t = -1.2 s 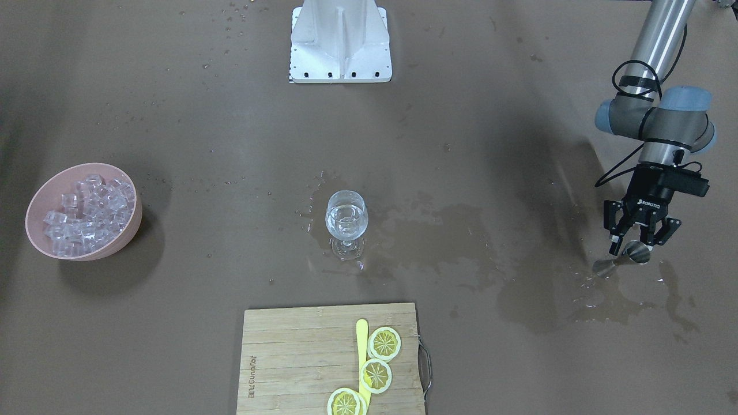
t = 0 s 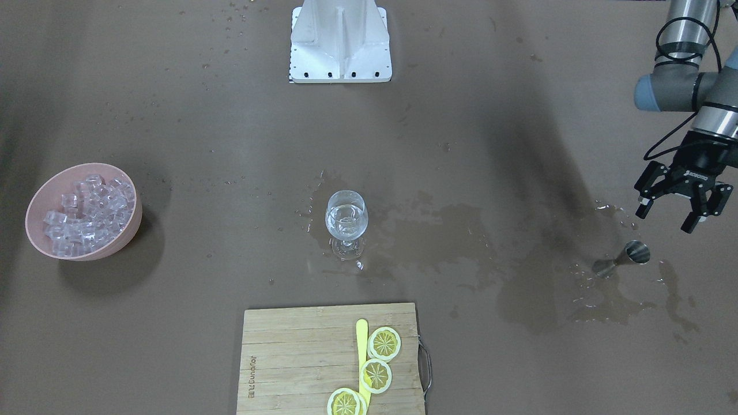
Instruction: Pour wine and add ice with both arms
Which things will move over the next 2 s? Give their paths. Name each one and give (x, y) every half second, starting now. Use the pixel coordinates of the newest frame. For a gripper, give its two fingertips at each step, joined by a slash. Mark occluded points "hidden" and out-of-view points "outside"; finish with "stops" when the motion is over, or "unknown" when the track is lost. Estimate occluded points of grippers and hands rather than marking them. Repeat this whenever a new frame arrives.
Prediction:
robot's left gripper: (685, 231)/(642, 218) outside/(706, 206) outside outside outside

